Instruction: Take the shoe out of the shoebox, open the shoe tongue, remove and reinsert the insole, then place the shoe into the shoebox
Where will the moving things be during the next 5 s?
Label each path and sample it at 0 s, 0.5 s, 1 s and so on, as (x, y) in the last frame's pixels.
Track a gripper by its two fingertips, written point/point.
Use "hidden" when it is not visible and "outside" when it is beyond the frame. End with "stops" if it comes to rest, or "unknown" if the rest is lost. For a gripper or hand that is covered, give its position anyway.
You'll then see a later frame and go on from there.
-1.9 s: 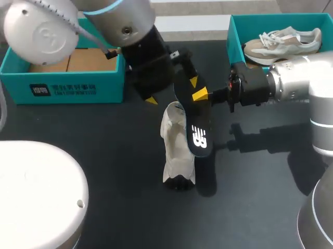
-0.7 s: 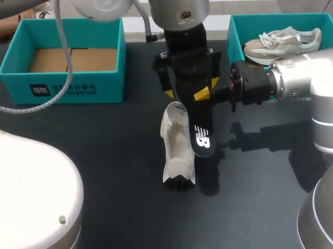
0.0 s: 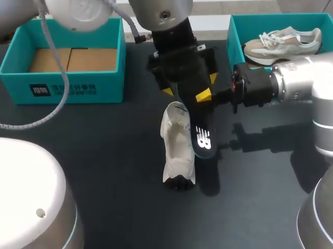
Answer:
black insole with white logo: (198, 114) (201, 114) (202, 115) (202, 115) (201, 116) (200, 117) (197, 118) (193, 118) (190, 118) (189, 120) (184, 119)
robot's left gripper: (209, 83)/(175, 94) (193, 90)/(162, 102) (180, 91)/(154, 106) (178, 92)/(156, 109) (175, 88)/(164, 109) (173, 86)/(169, 109) (172, 85)/(172, 108) (183, 88)/(182, 108) (192, 94)/(192, 101) (194, 97)/(194, 99) (190, 100)/(190, 102)
robot's right gripper: (196, 103)/(196, 104) (199, 102)/(199, 103) (203, 100)/(203, 101) (201, 104)/(201, 105) (201, 103)/(201, 104) (199, 105)/(199, 106) (197, 106)/(197, 107) (191, 106)/(191, 107) (188, 106)/(188, 107) (188, 107)/(188, 108) (192, 106)/(193, 115)

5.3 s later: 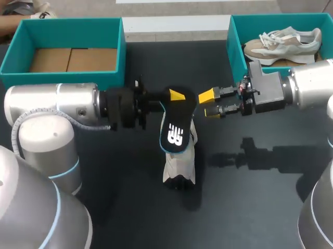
black insole with white logo: (178, 117) (169, 110) (161, 103) (161, 103) (161, 103) (161, 103) (163, 118) (167, 139) (169, 144) (170, 154) (171, 157)
robot's left gripper: (184, 101)/(184, 103) (171, 97)/(171, 99) (170, 96)/(170, 98) (171, 96)/(170, 98) (171, 96)/(170, 98) (171, 96)/(170, 98) (173, 110)/(173, 113) (177, 134)/(177, 136) (178, 134)/(178, 136) (178, 145)/(178, 148) (179, 150)/(179, 152)
robot's right gripper: (199, 103)/(204, 115) (200, 107)/(209, 107) (204, 117)/(214, 107) (203, 123)/(213, 101) (210, 138)/(214, 110) (211, 144)/(208, 116) (209, 146)/(206, 117) (208, 155)/(205, 127) (208, 154)/(205, 126) (200, 156)/(199, 128) (198, 154)/(197, 126)

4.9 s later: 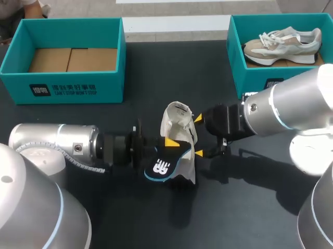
black insole with white logo: (170, 157) (174, 158) (176, 156) (177, 153) (178, 150) (178, 148) (178, 146) (178, 144) (179, 141) (179, 138) (179, 137)
robot's left gripper: (179, 148)/(179, 151) (184, 151)/(184, 153) (184, 151)/(184, 153) (185, 148)/(185, 150) (186, 140)/(186, 149) (185, 141)/(185, 150) (179, 150)/(179, 153) (179, 150)/(179, 152) (181, 144)/(181, 146) (180, 144)/(181, 148) (179, 151)/(179, 153)

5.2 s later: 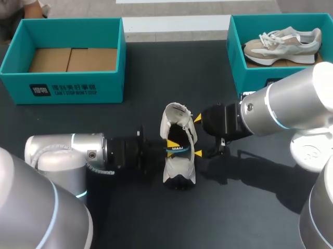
robot's left gripper: (179, 149)/(179, 150) (180, 141)/(181, 149) (178, 149)/(178, 152) (177, 146)/(176, 148) (181, 143)/(180, 150) (179, 153)/(179, 155) (179, 148)/(179, 153) (179, 139)/(178, 152) (177, 138)/(175, 151) (177, 118)/(169, 135) (184, 111)/(163, 135)
robot's right gripper: (197, 154)/(197, 126) (197, 154)/(197, 126) (197, 154)/(197, 126) (197, 154)/(197, 126) (197, 154)/(197, 126) (197, 154)/(197, 126) (197, 154)/(197, 126) (197, 154)/(197, 126) (197, 154)/(197, 126) (197, 154)/(197, 126) (214, 145)/(214, 118)

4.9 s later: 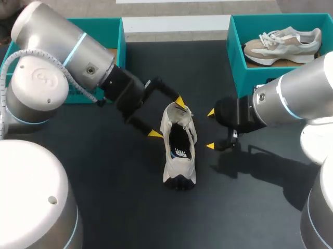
robot's left gripper: (183, 111)/(163, 136) (185, 110)/(164, 134) (182, 113)/(164, 127) (176, 119)/(175, 119) (179, 129)/(179, 129) (178, 142)/(178, 142) (180, 150)/(180, 150) (178, 155)/(177, 155) (177, 156)/(177, 156) (177, 165)/(176, 165) (179, 162)/(179, 162)
robot's right gripper: (208, 148)/(209, 121) (236, 134)/(232, 108) (250, 127)/(245, 99) stops

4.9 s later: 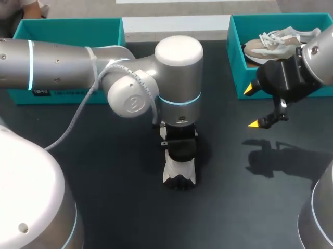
robot's left gripper: (179, 166)/(179, 166) (176, 154)/(175, 154) (179, 158)/(179, 158) (179, 139)/(178, 139) (180, 141)/(168, 142) (187, 140)/(160, 143) (188, 135)/(161, 137) (185, 112)/(157, 114) (180, 114)/(166, 115) (182, 126)/(173, 126) (181, 139)/(172, 138)

